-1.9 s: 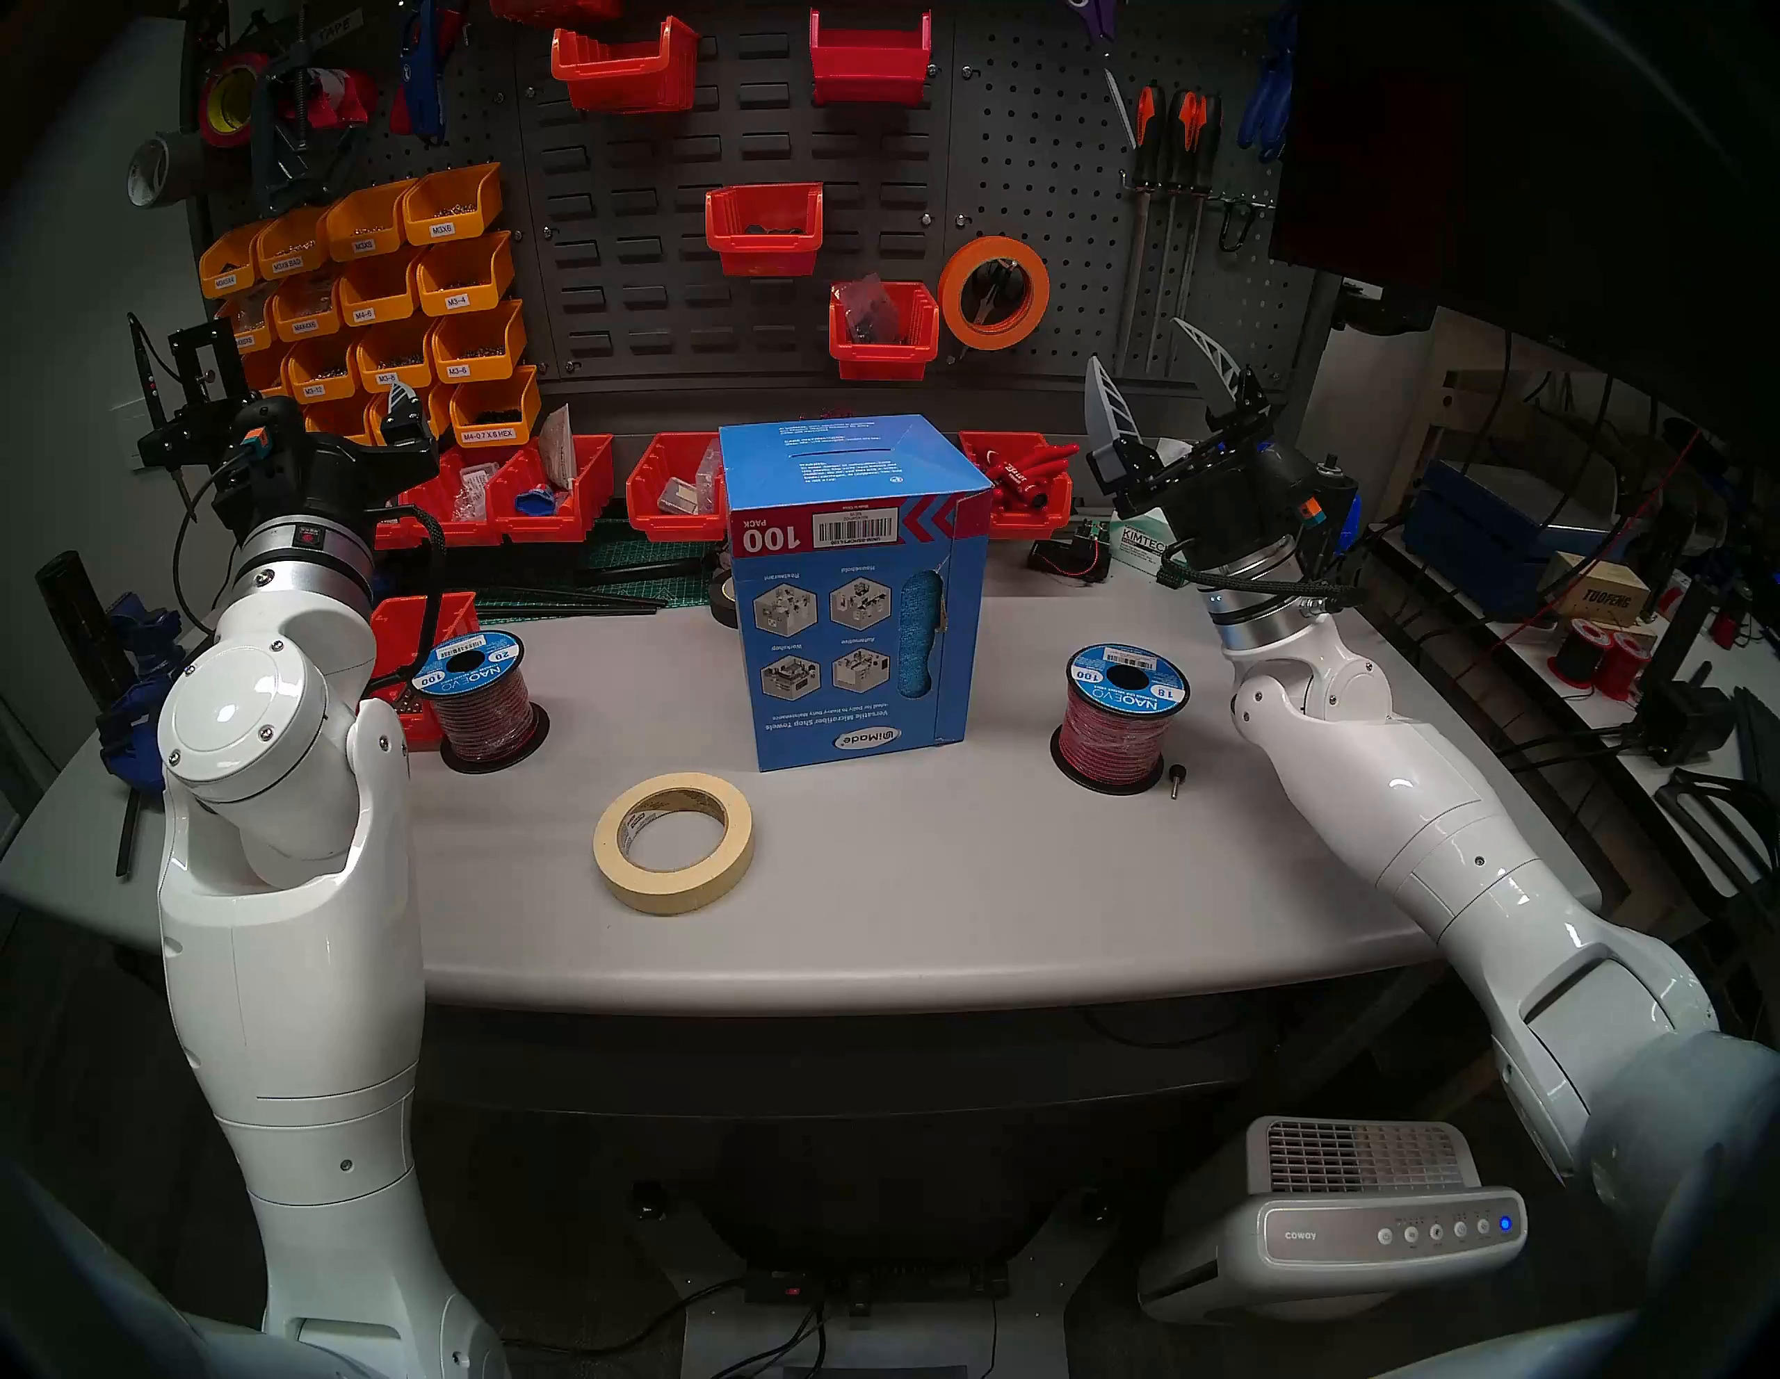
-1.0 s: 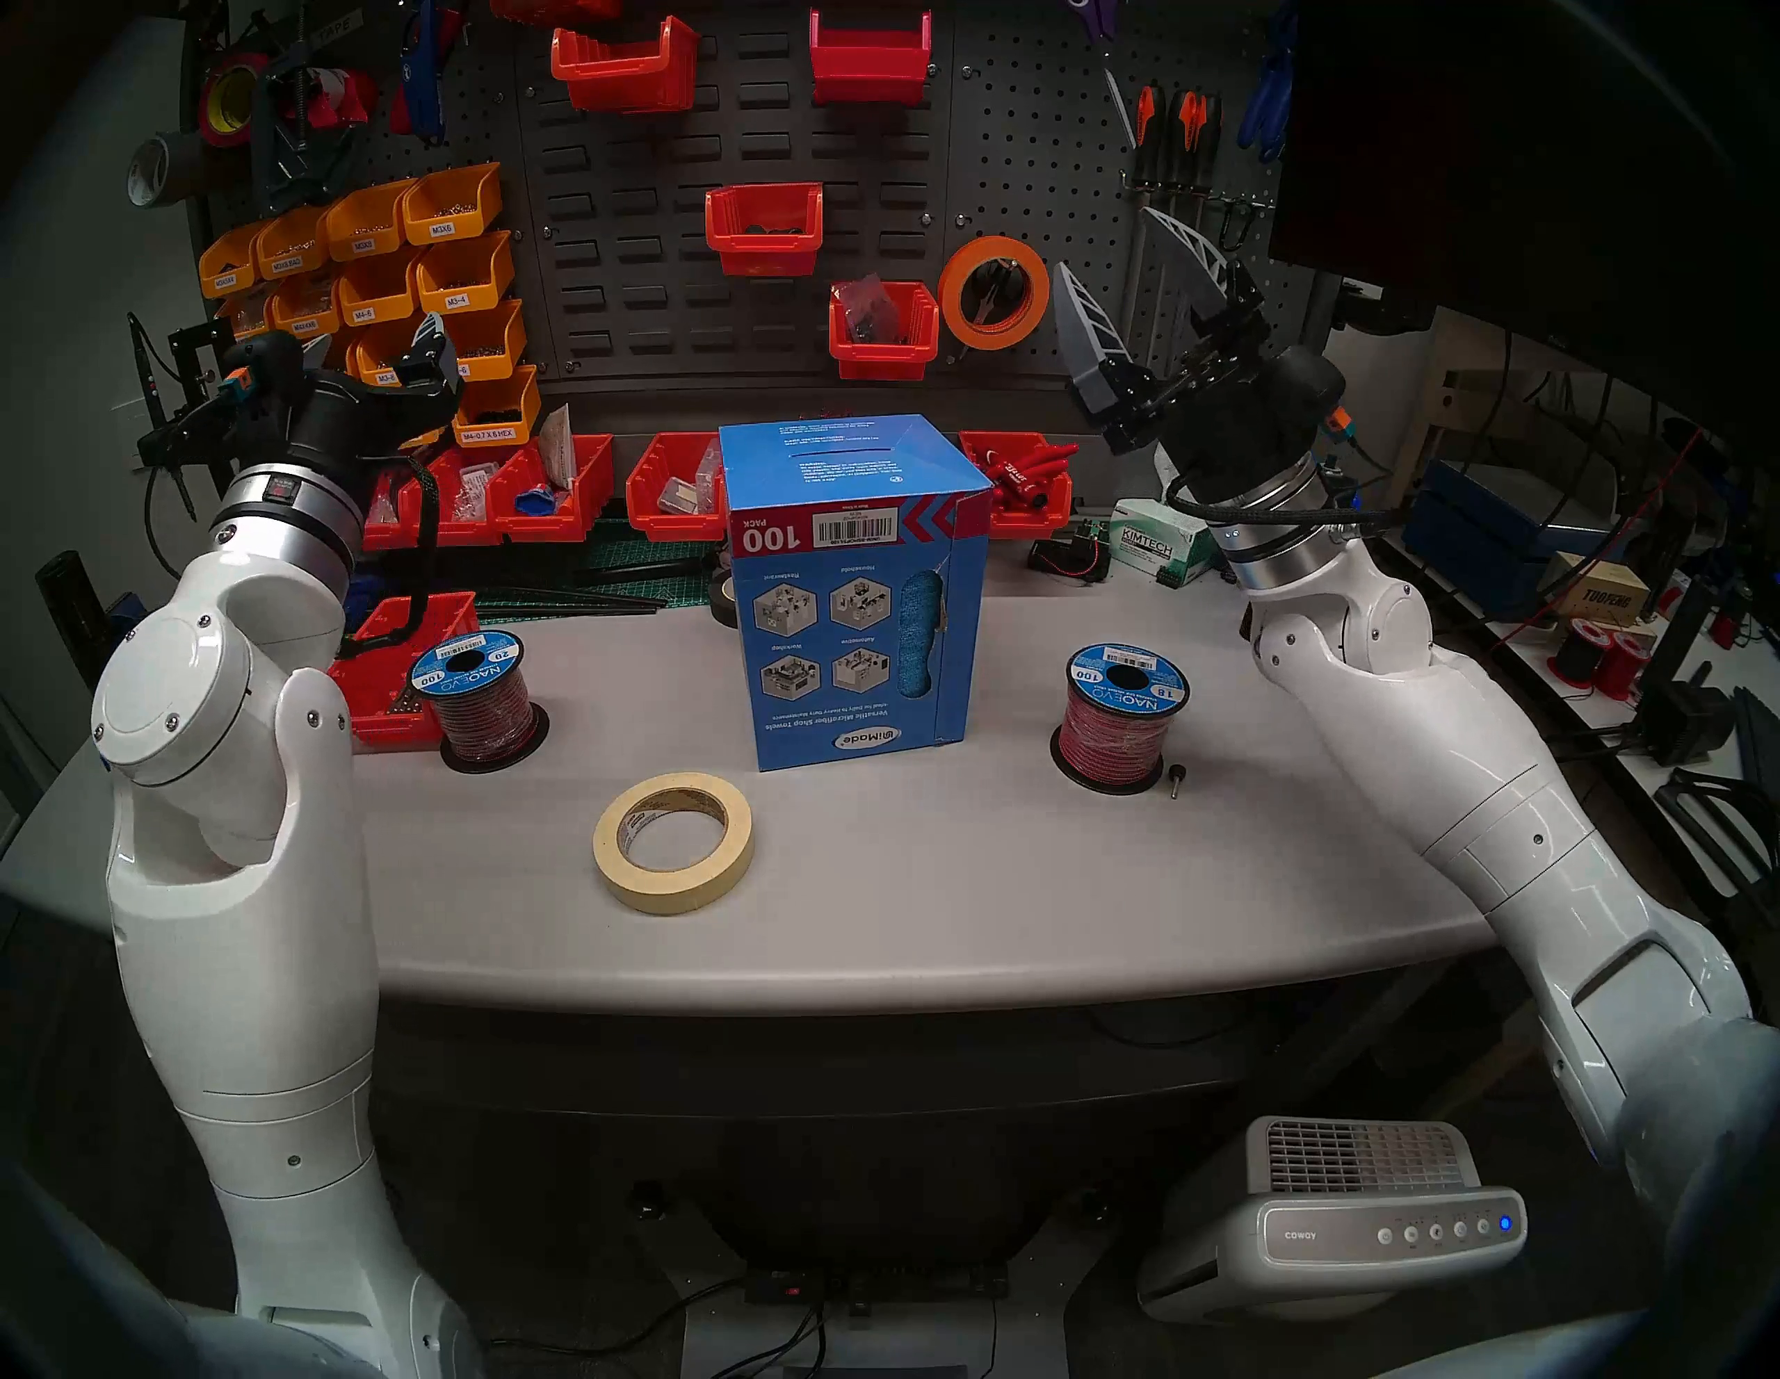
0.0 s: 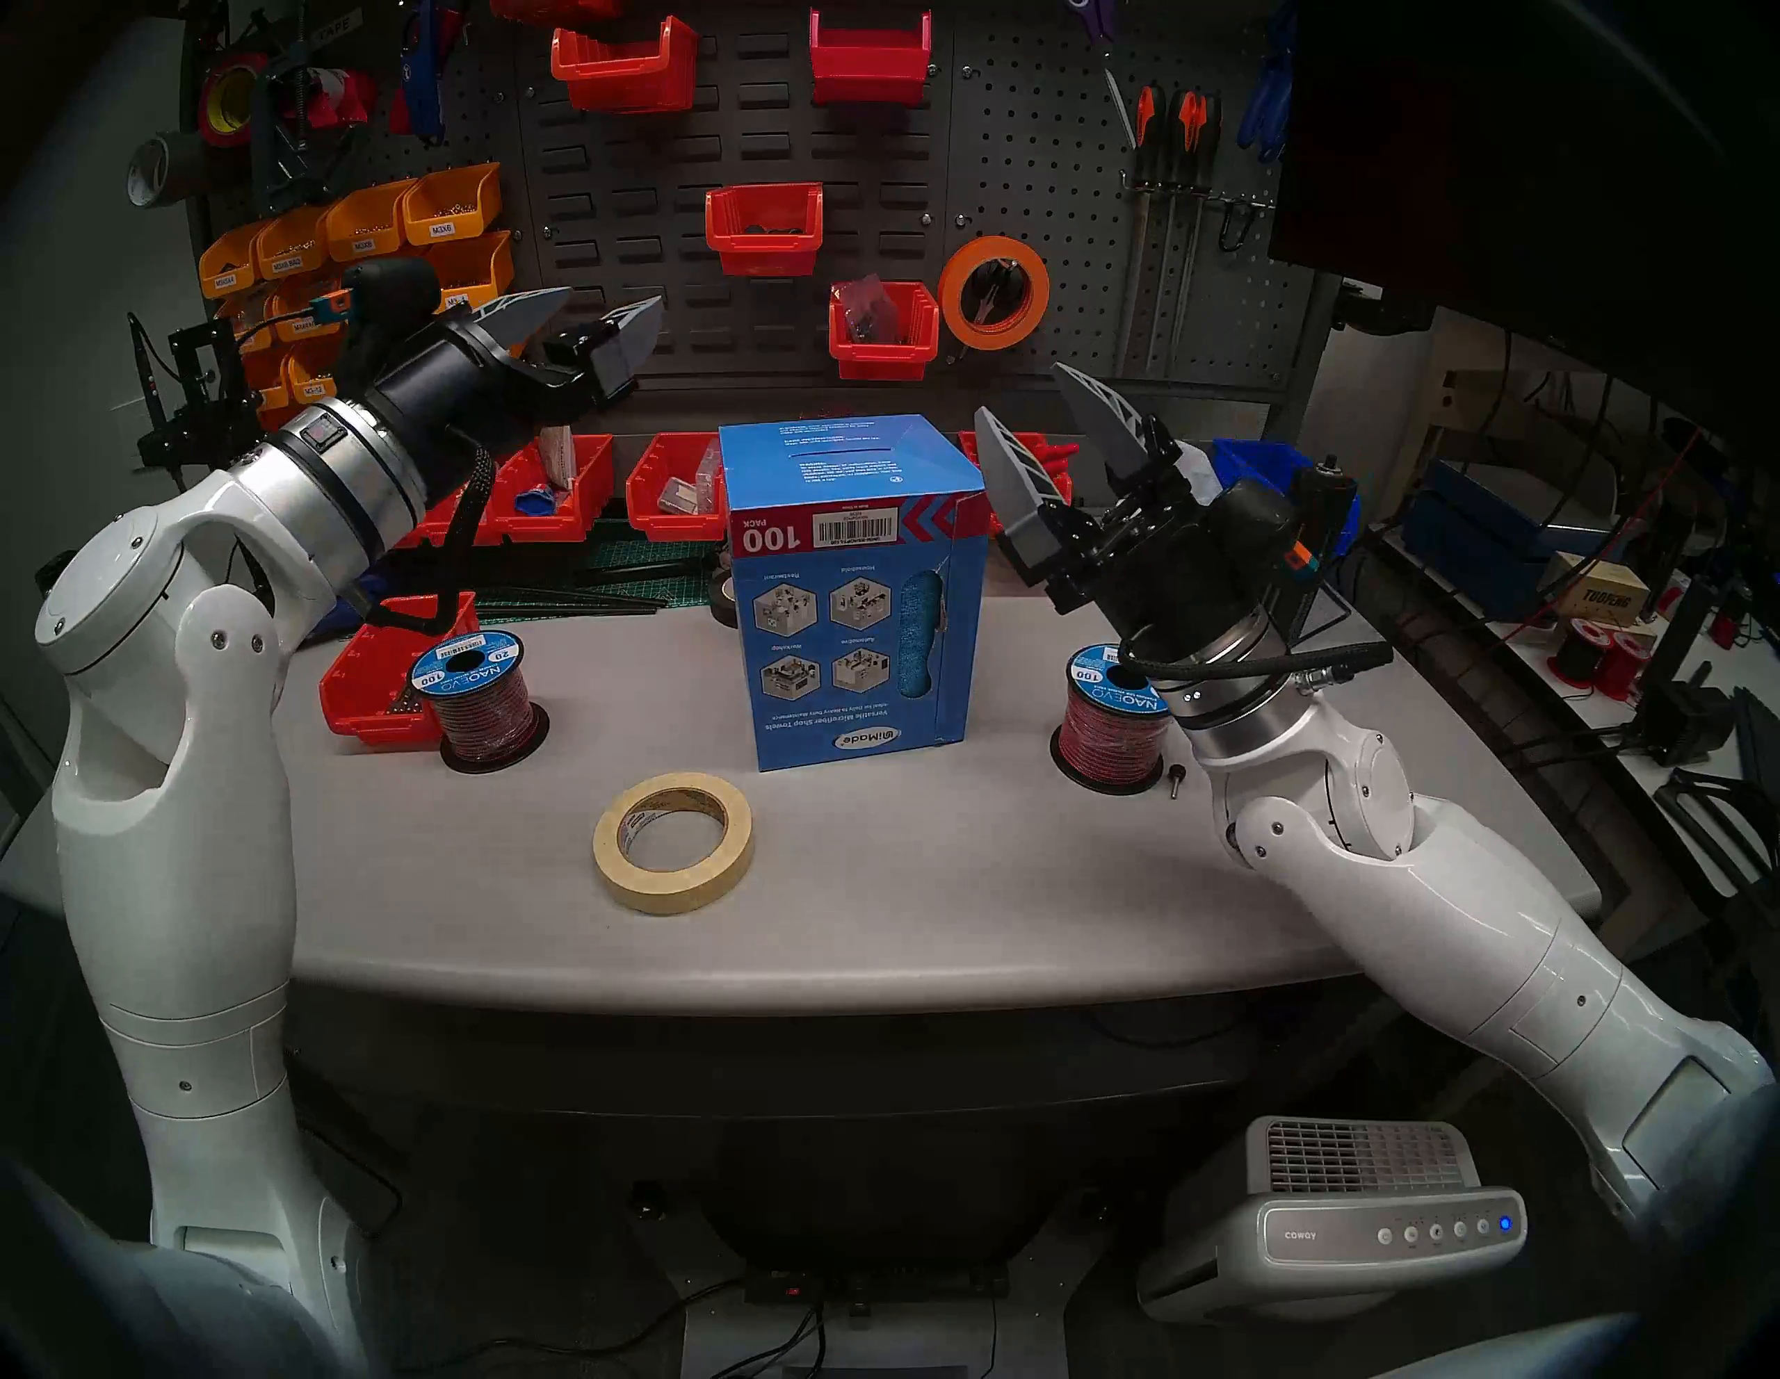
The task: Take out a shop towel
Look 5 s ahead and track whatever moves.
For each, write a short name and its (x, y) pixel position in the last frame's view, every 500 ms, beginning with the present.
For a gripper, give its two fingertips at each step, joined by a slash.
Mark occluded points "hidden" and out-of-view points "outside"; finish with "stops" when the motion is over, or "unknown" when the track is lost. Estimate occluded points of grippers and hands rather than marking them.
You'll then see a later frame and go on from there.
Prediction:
robot's left gripper: (522, 314)/(611, 328) (661, 306)/(745, 358) (678, 285)/(762, 347) (650, 282)/(739, 339) (657, 325)/(745, 376) (689, 379)/(772, 419) (709, 409)/(791, 444) (711, 416)/(793, 450) (710, 419)/(791, 452) (707, 420)/(787, 453) (673, 406)/(754, 434)
robot's right gripper: (1096, 428)/(1034, 480) (1133, 532)/(1073, 555) (1134, 597)/(1078, 617) (1115, 596)/(1070, 620) (1060, 573)/(1032, 598) (1033, 582)/(1020, 603) (1019, 603)/(1003, 637) (986, 605)/(964, 653) (976, 594)/(952, 644) (960, 604)/(950, 623) (963, 588)/(955, 603)

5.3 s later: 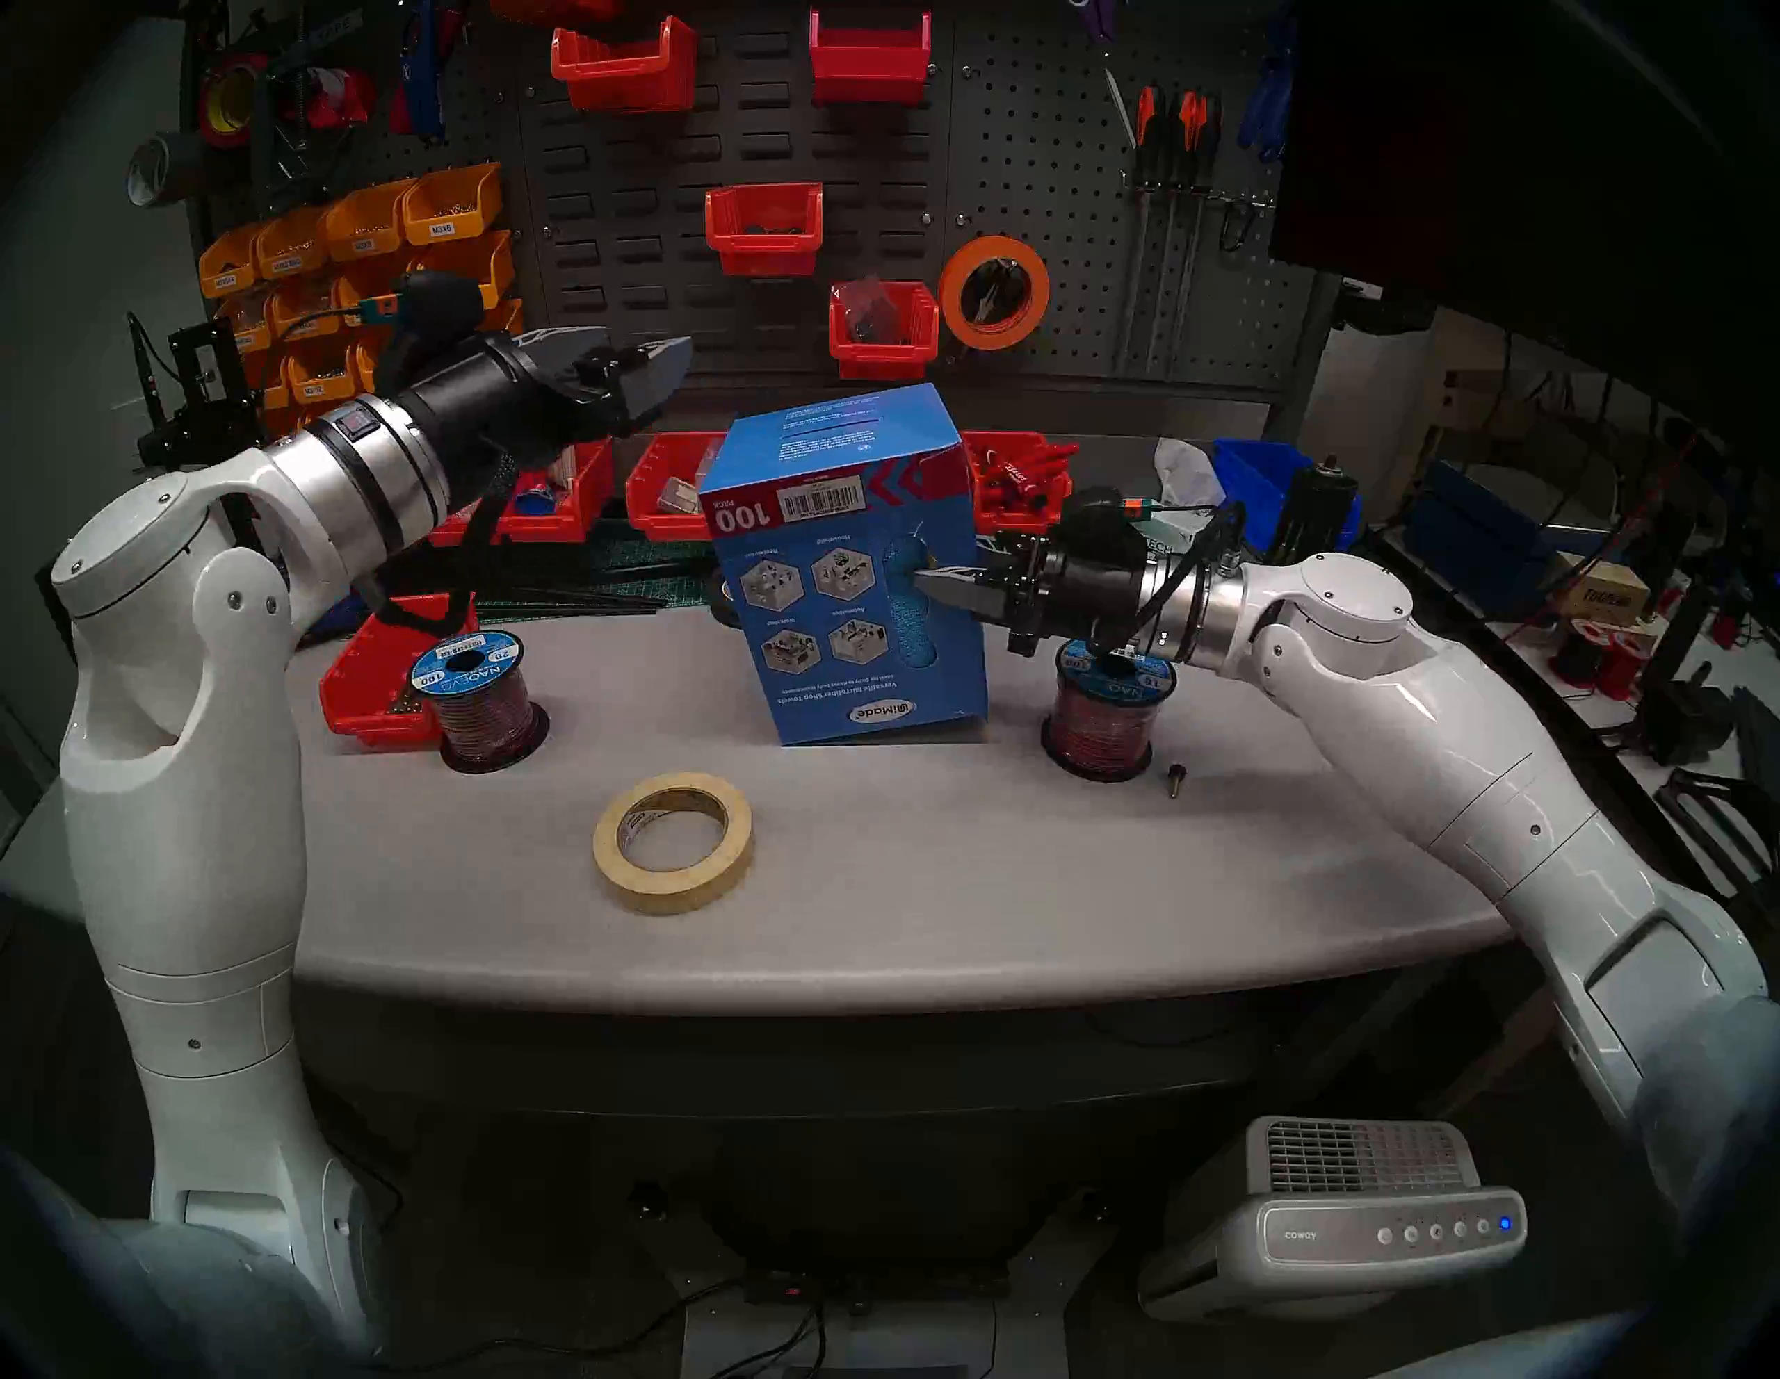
blue shop towel box: (848, 564) (851, 553) (871, 538) (859, 535) (823, 550) (817, 536) (815, 515) (793, 514) (751, 516) (743, 524) (802, 569)
robot's left gripper: (563, 348)/(646, 363) (422, 359)/(498, 355) (427, 395)/(500, 392) (444, 412)/(516, 410) (442, 427)/(511, 424) (442, 434)/(511, 431) (449, 432)/(518, 429) (438, 444)/(506, 438) (433, 441)/(501, 435) (452, 425)/(521, 422) (455, 419)/(525, 417)
robot's right gripper: (972, 566)/(965, 583) (965, 543)/(958, 560) (975, 479)/(967, 496) (940, 466)/(933, 484) (887, 476)/(880, 495) (910, 451)/(904, 469) (886, 422)/(877, 441) (835, 425)/(824, 444) (781, 422)/(768, 440) (788, 408)/(776, 428) (862, 452)/(853, 472)

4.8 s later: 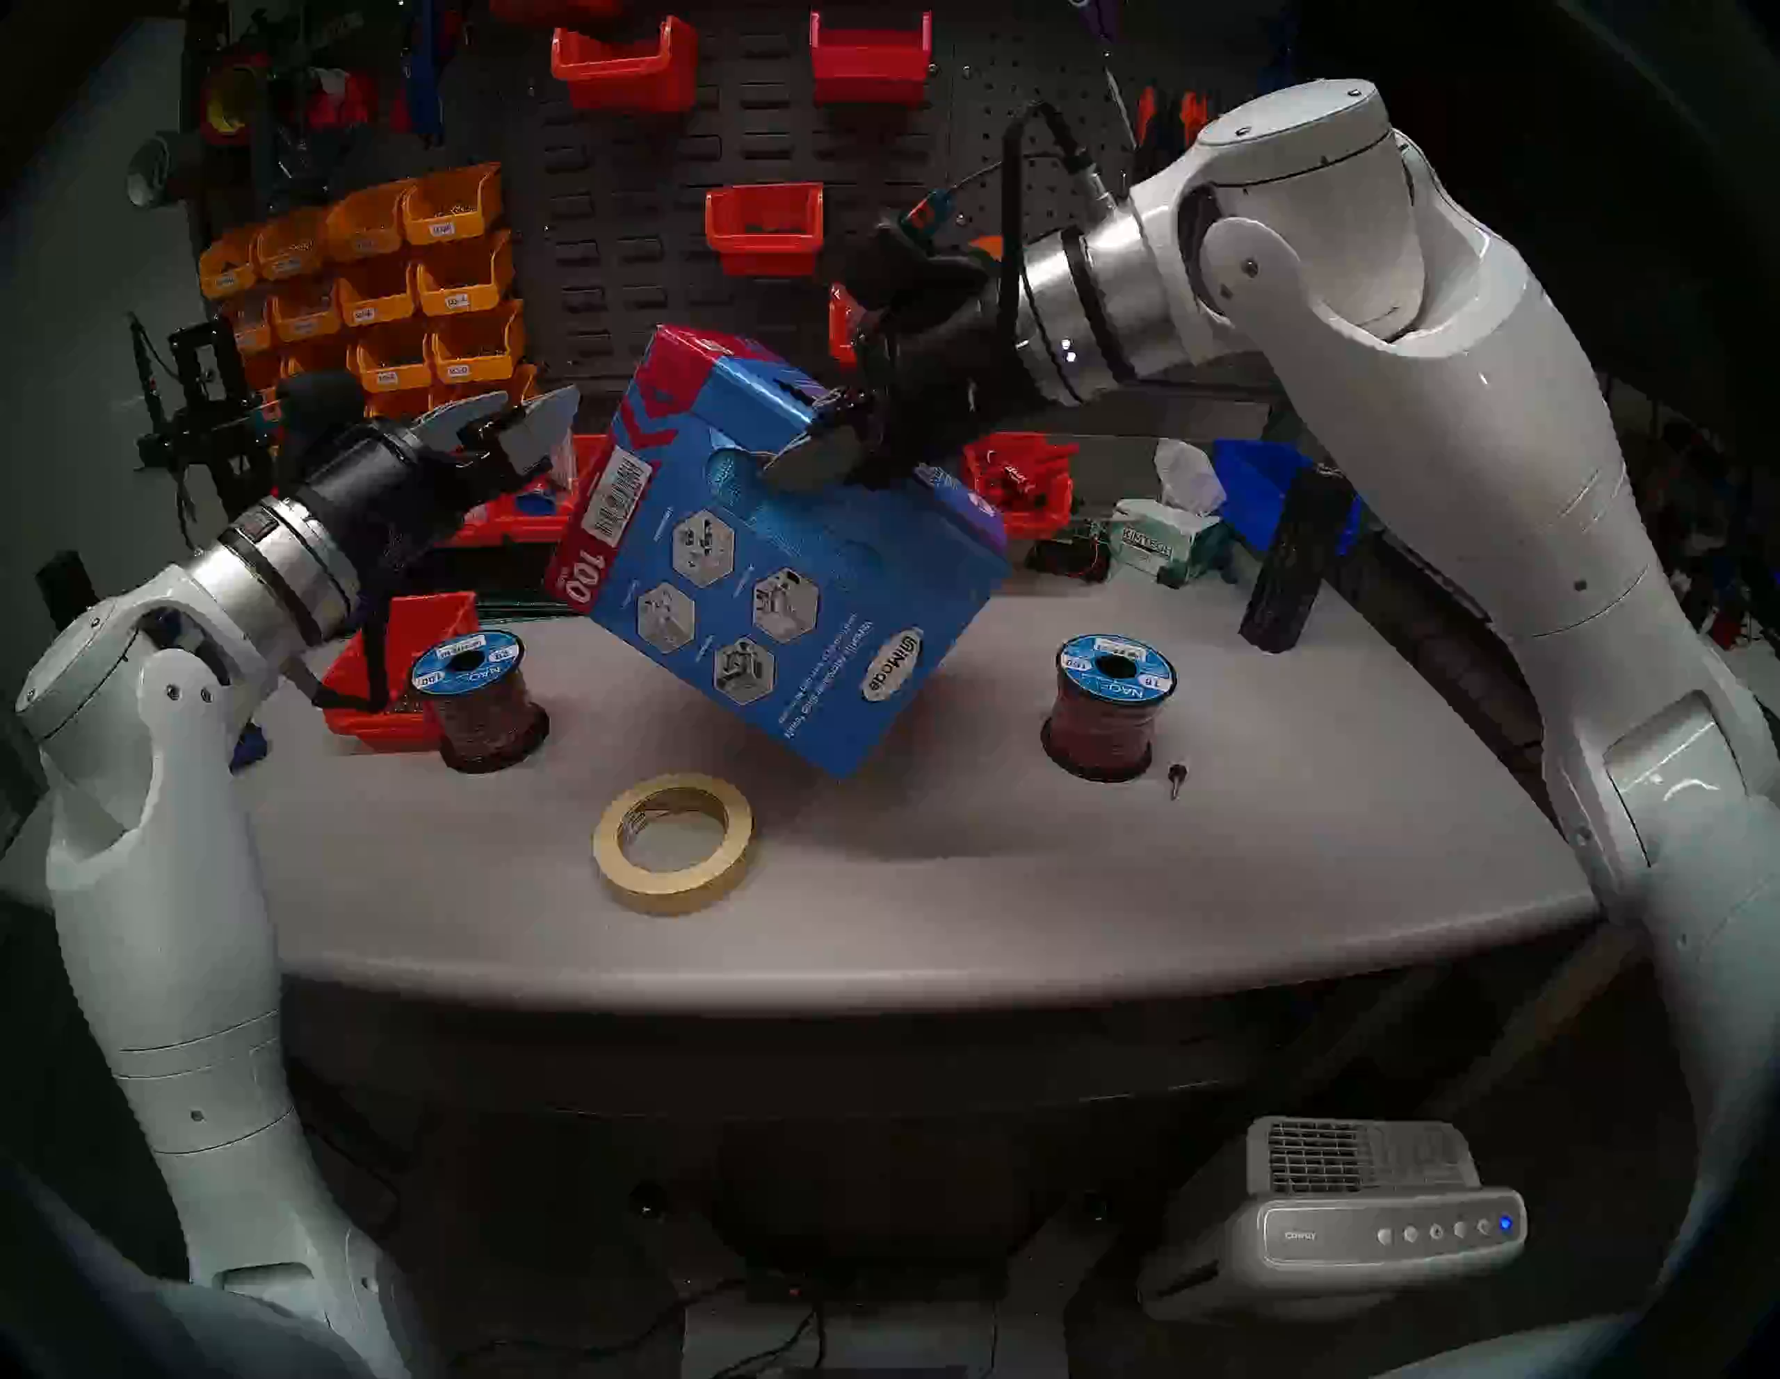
blue shop towel box: (773, 542) (845, 609) (845, 637) stops
robot's left gripper: (460, 419)/(530, 417) (442, 432)/(510, 428) (421, 454)/(488, 448) (426, 439)/(494, 438) (523, 364)/(599, 384) (573, 343)/(654, 383) (637, 360)/(719, 421) (708, 404)/(786, 479) (778, 438)/(851, 530) (790, 439)/(863, 532) (756, 437)/(833, 519)
robot's right gripper: (832, 428)/(822, 448) (898, 494)/(891, 513) (934, 453)/(906, 498) (945, 401)/(912, 450) (992, 320)/(974, 376) (1058, 431)/(1047, 479) (1071, 522)/(1062, 568) (1121, 515)/(1111, 564) (1121, 590)/(1107, 642) (1130, 625)/(1107, 674) (1115, 635)/(1086, 686)

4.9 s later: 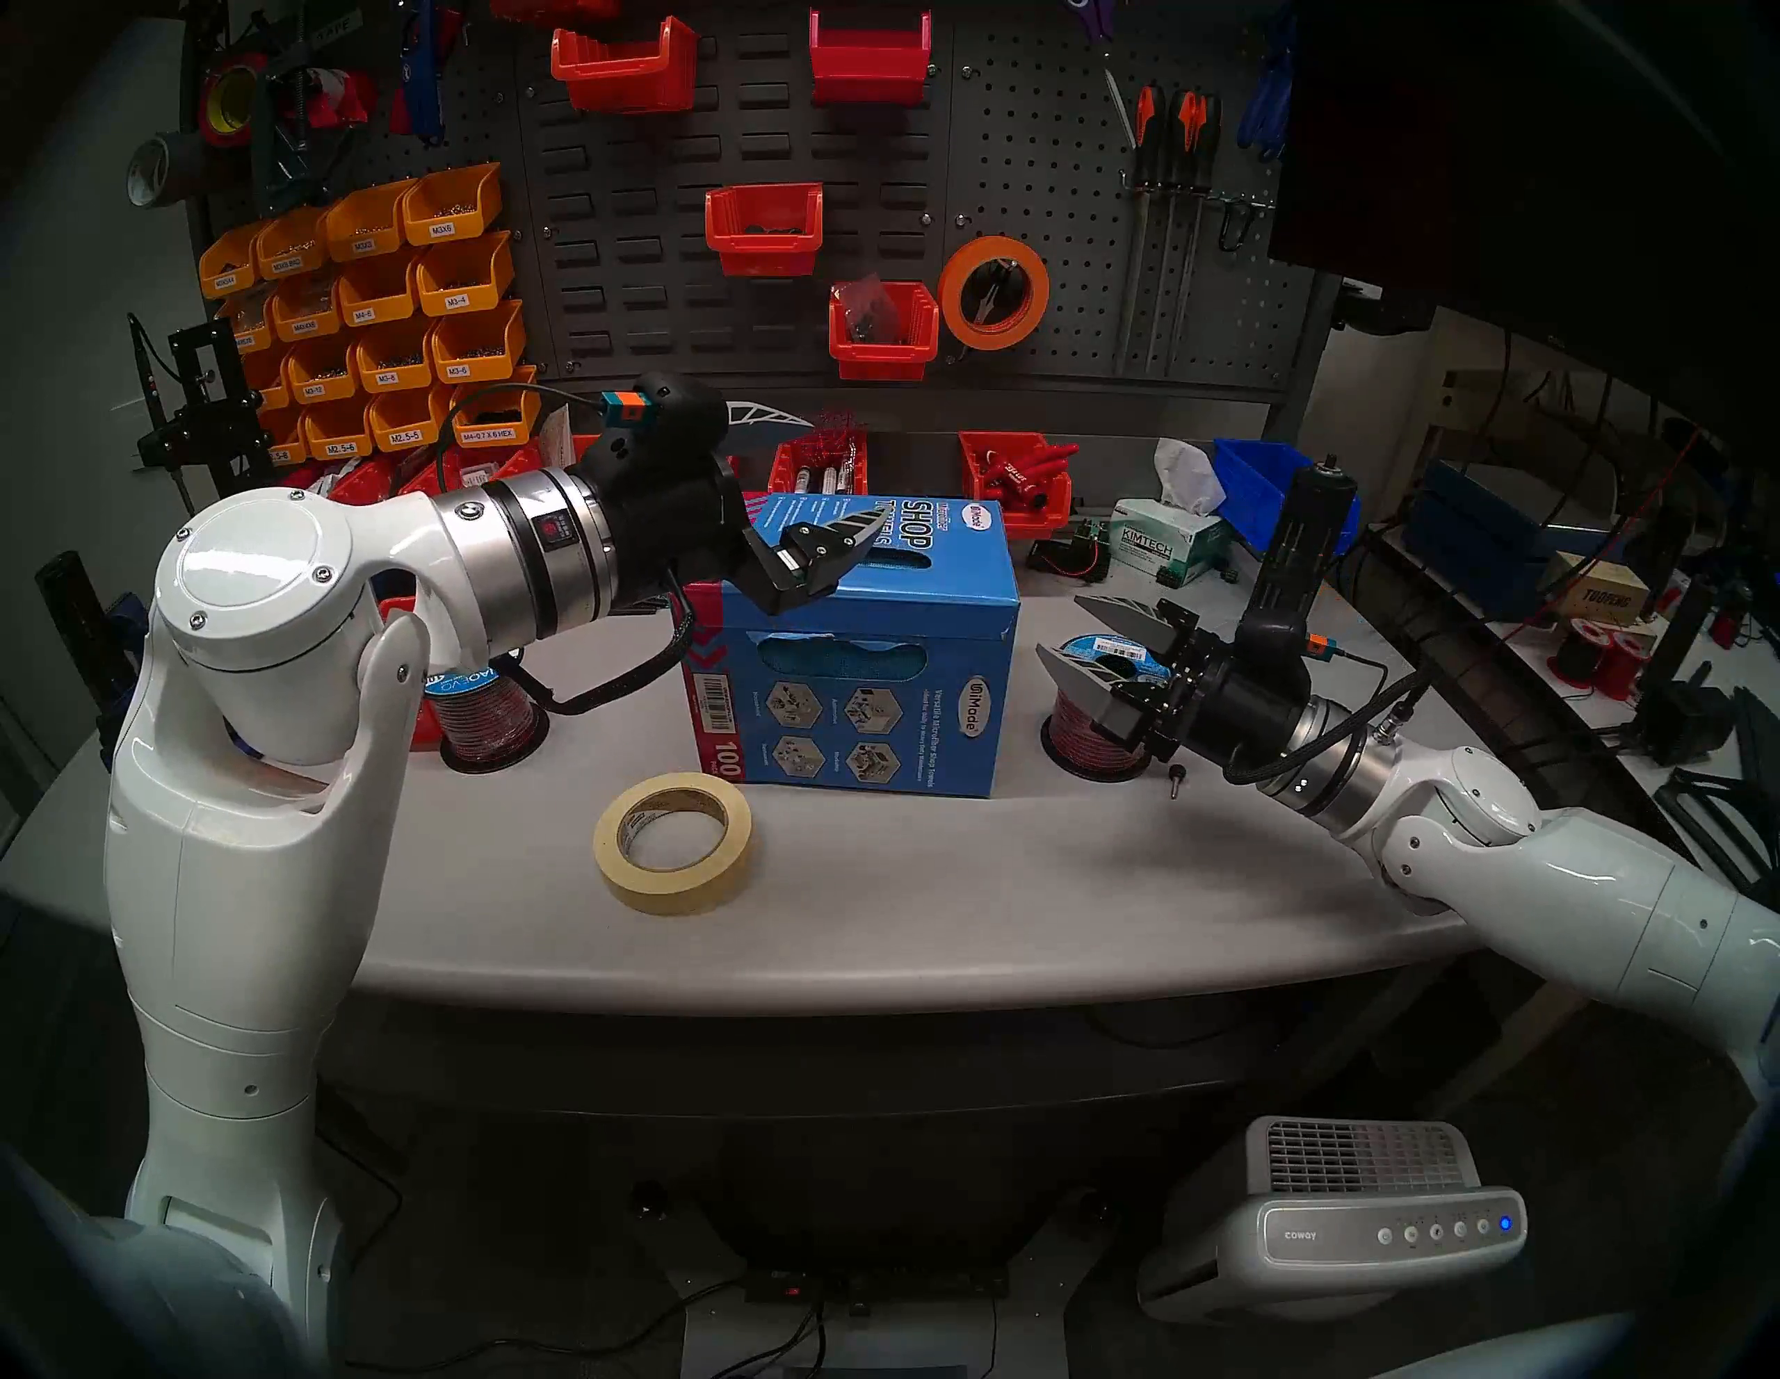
robot's left gripper: (764, 435)/(840, 521) (740, 444)/(819, 519) (737, 451)/(816, 523) (738, 456)/(816, 527) (743, 459)/(821, 528) (728, 461)/(806, 526) (691, 452)/(771, 512) (736, 451)/(813, 517) (770, 349)/(860, 435) (813, 247)/(898, 380) (847, 323)/(899, 452)
robot's right gripper: (1126, 630)/(1097, 680) (1071, 644)/(1045, 696) (1049, 652)/(1021, 702) (1055, 653)/(1024, 702) (1077, 675)/(1045, 725) (1100, 610)/(1070, 661) (1104, 544)/(1079, 596) (1107, 462)/(1086, 514) (1174, 405)/(1157, 447) (1213, 397)/(1201, 436) (1224, 395)/(1223, 437)

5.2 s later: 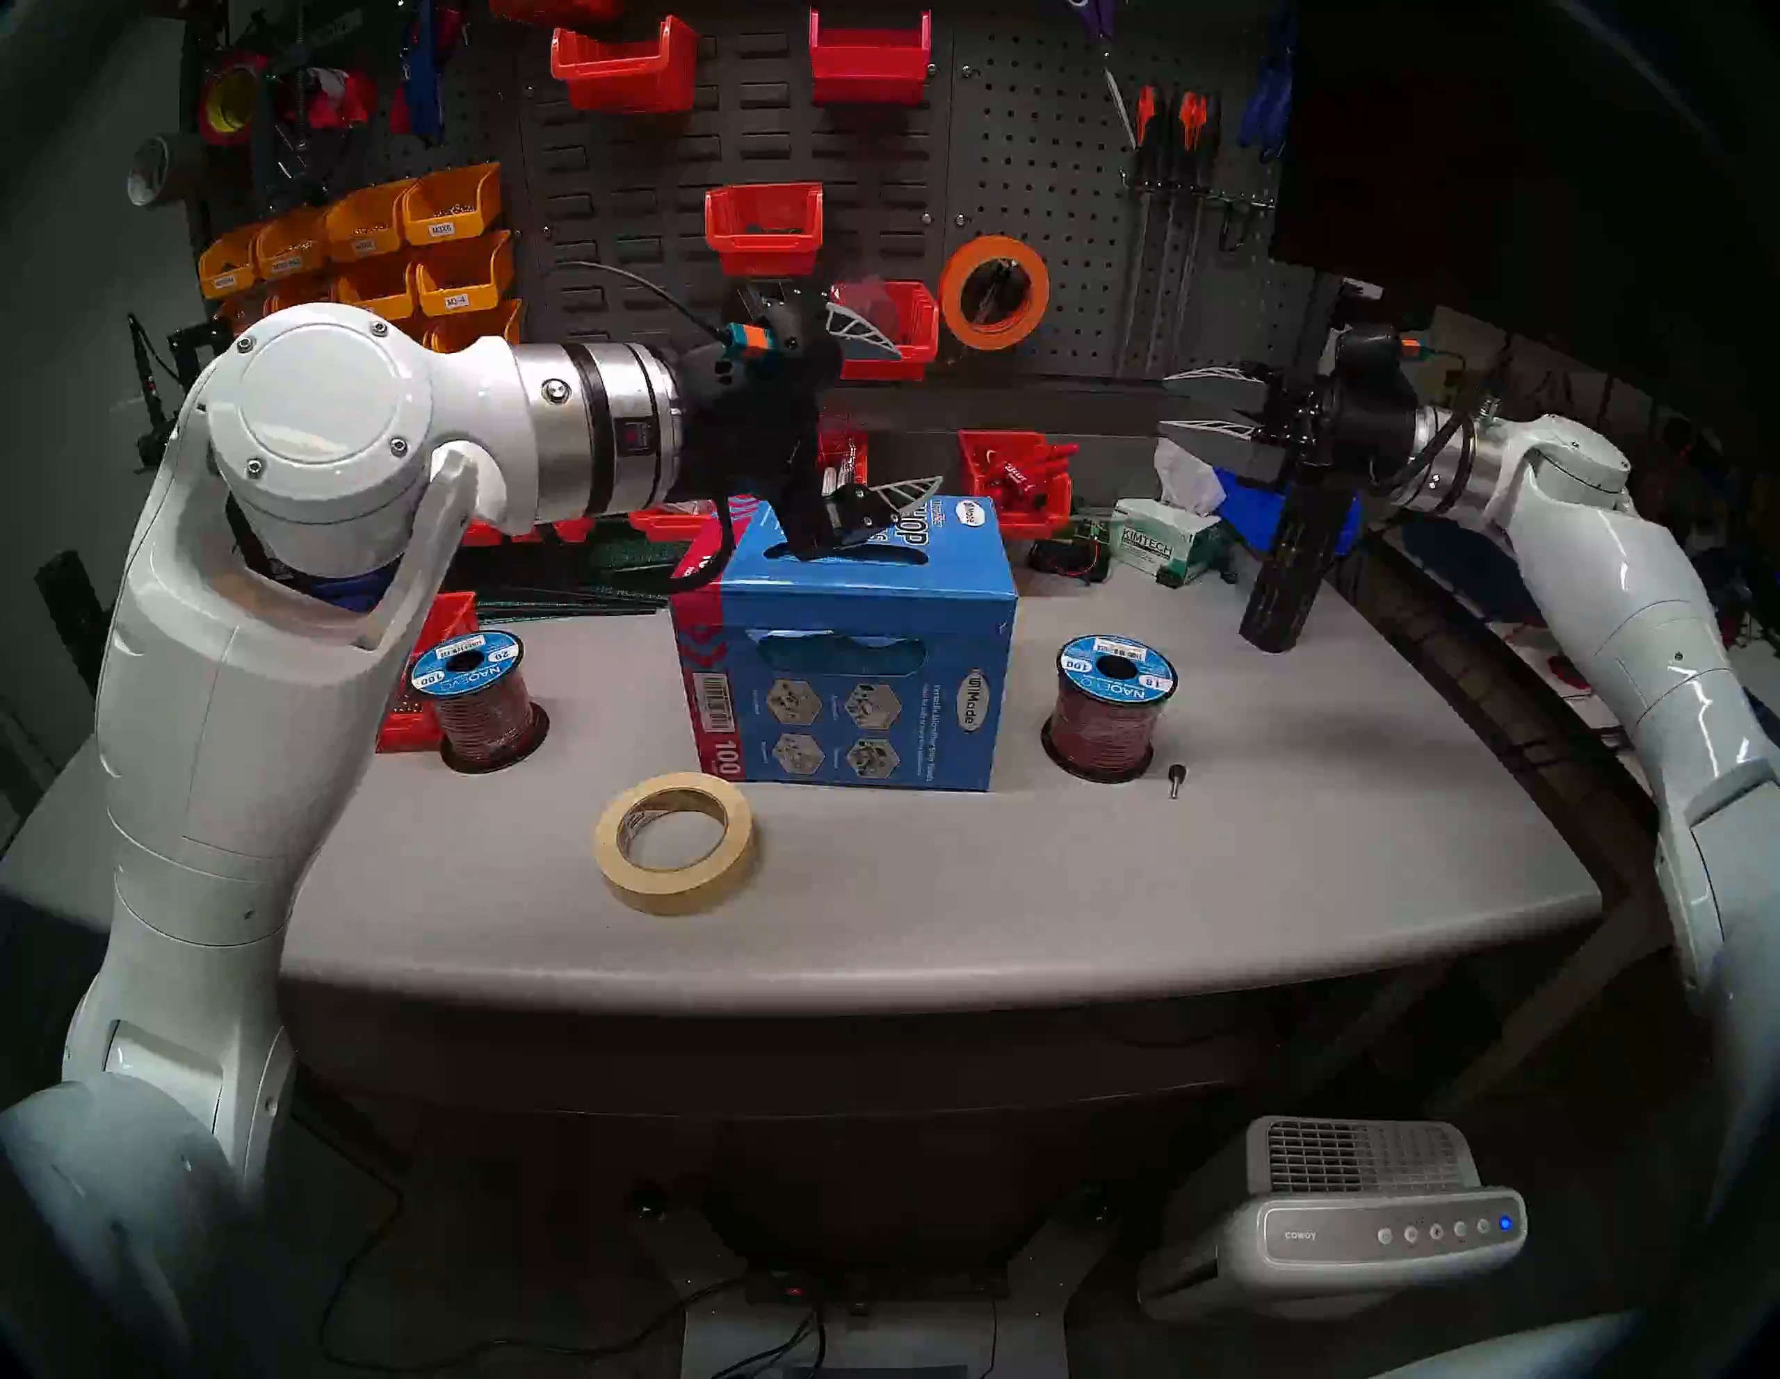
robot's left gripper: (852, 349)/(892, 476) (870, 330)/(889, 472) (829, 332)/(837, 467) (830, 337)/(825, 480) (855, 357)/(850, 498) (812, 386)/(809, 518) (842, 446)/(828, 579) (840, 499)/(822, 625) (824, 536)/(809, 651) (826, 532)/(814, 643) (829, 558)/(828, 595)
robot's right gripper: (1223, 398)/(1226, 442) (1220, 403)/(1229, 449) (1204, 398)/(1211, 444) (1180, 395)/(1182, 439) (1168, 388)/(1168, 432) (1155, 380)/(1154, 427) stops

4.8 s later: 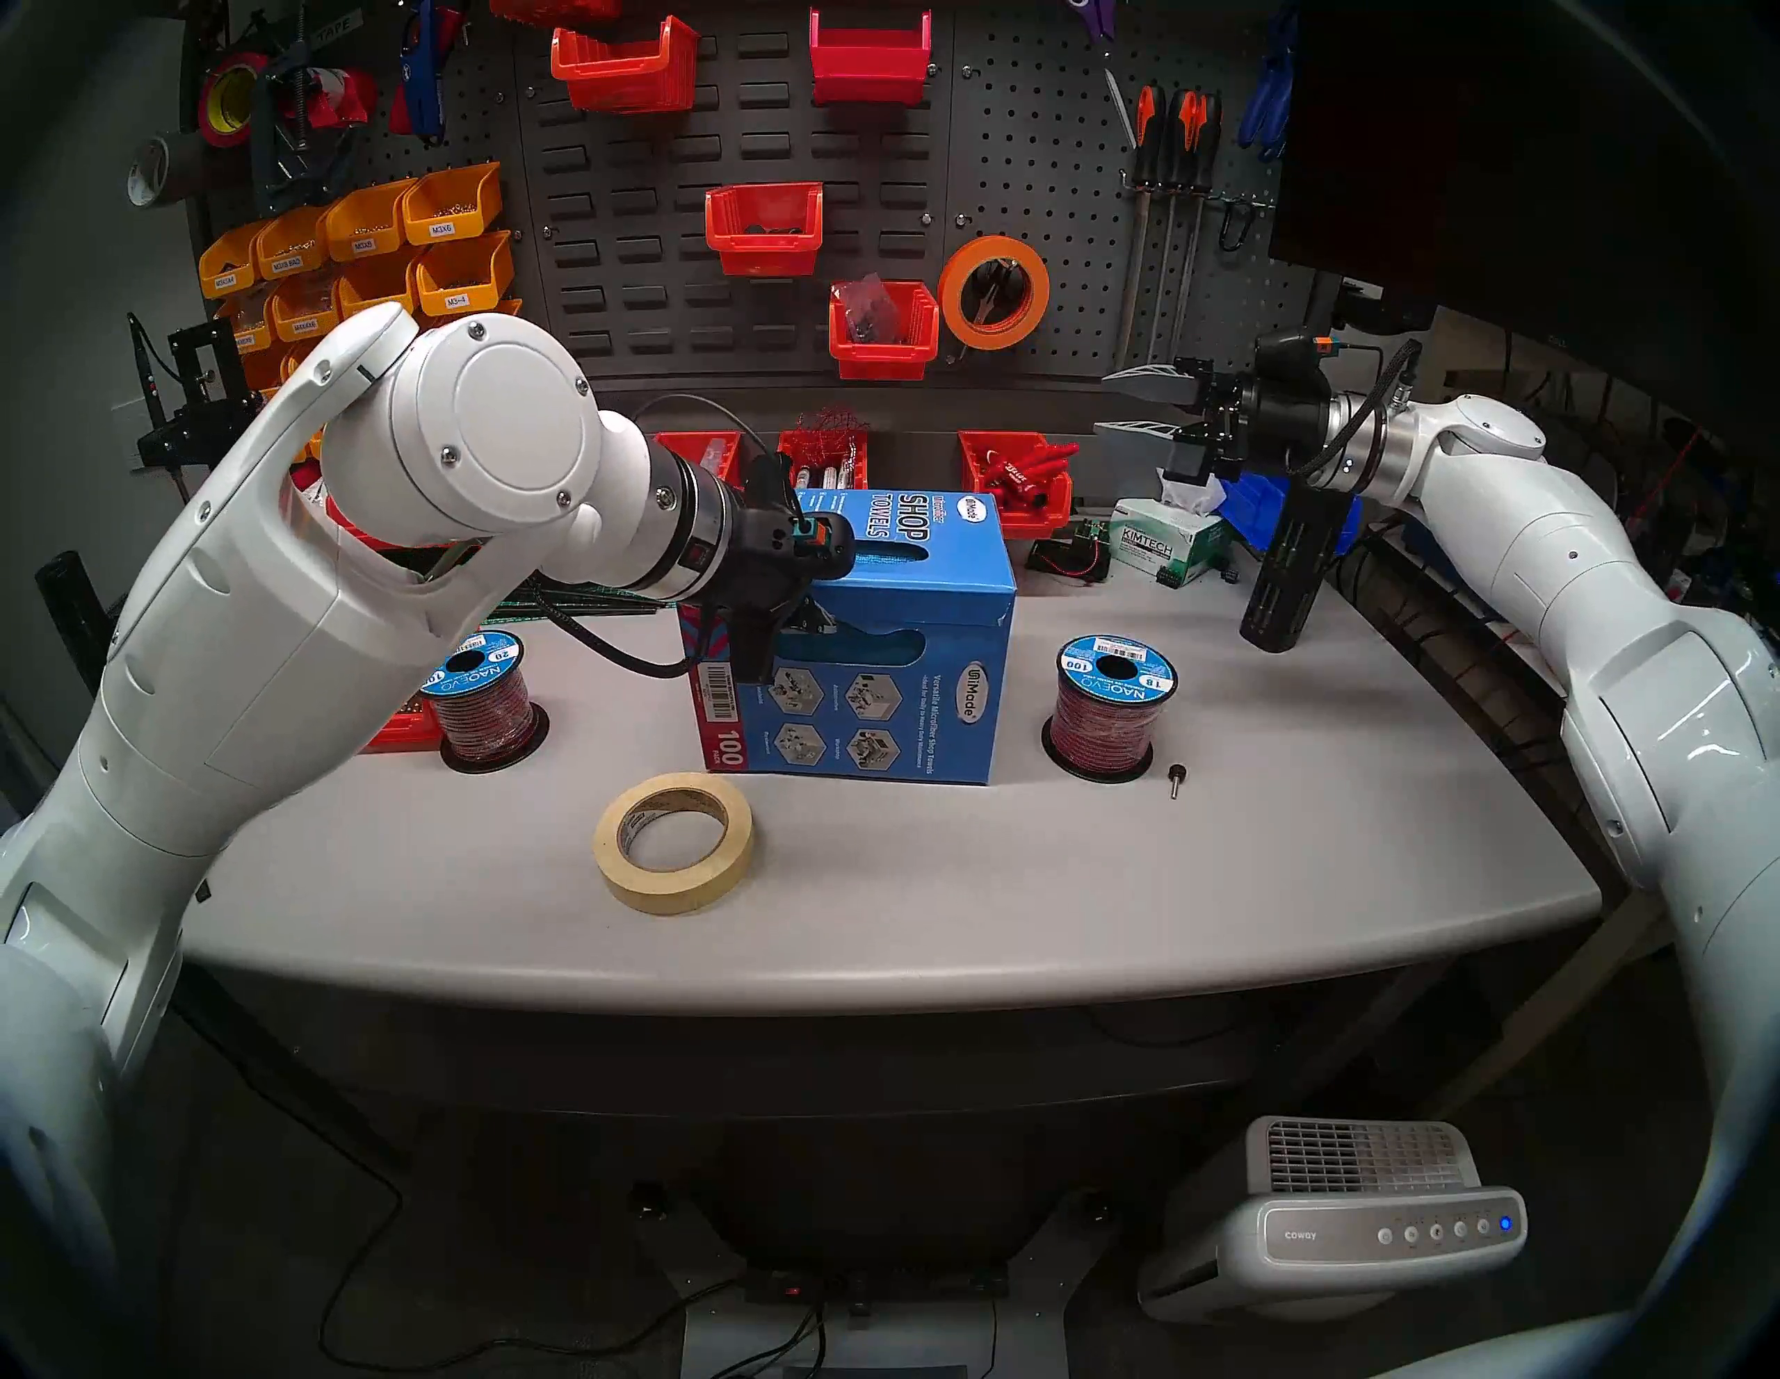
blue shop towel box: (845, 634) (848, 615) (842, 592) (844, 580) (853, 570) (837, 535) (823, 528) (851, 587) (870, 634) (851, 632) (847, 631)
robot's left gripper: (824, 563)/(820, 609) (828, 528)/(834, 565) (787, 482)/(802, 517) (757, 464)/(779, 492) (770, 476)/(798, 501) (711, 469)/(744, 485) (682, 516)/(716, 521) (749, 673)/(776, 675) (657, 639)/(766, 666) (600, 560)/(713, 598) (628, 609)/(735, 651)
robot's right gripper: (1157, 394)/(1155, 439) (1151, 397)/(1149, 441) (1141, 401)/(1139, 445) (1136, 402)/(1134, 447) (1139, 403)/(1136, 448) (1140, 402)/(1138, 447) (1127, 406)/(1125, 451) (1113, 413)/(1111, 457) (1107, 415)/(1105, 457) (1113, 407)/(1111, 449) (1120, 405)/(1117, 449)

